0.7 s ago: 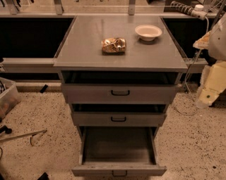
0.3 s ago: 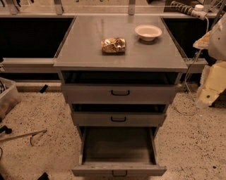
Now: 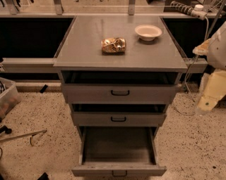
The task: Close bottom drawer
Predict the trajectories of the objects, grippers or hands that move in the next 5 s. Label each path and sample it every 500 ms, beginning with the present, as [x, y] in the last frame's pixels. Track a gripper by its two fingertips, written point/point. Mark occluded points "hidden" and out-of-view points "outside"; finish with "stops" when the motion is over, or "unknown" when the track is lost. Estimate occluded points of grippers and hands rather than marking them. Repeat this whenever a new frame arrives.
white robot gripper with yellow fingers: [193, 52]/[198, 114] [184, 80]/[185, 139] [172, 108]/[169, 161] [163, 127]/[157, 175] [157, 131]/[152, 178] [149, 142]/[144, 179] [145, 148]/[141, 179] [143, 151]/[140, 179] [141, 155]/[139, 179] [137, 160]/[136, 179] [136, 166]/[134, 179]

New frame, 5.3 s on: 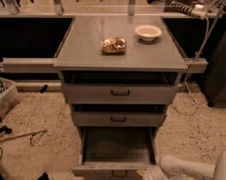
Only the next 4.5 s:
grey drawer with black handle: [119, 152] [119, 152] [119, 152] [119, 150] [118, 147] [118, 144] [118, 140] [118, 136] [118, 133] [118, 130]
white robot gripper with yellow fingers: [137, 172]/[135, 179] [136, 172]/[134, 179] [132, 172]/[131, 179] [130, 171]/[128, 179] [128, 167]/[127, 179] [126, 162]/[125, 179] [126, 157]/[124, 179] [125, 154]/[124, 178] [124, 150]/[123, 173] [122, 150]/[122, 173]

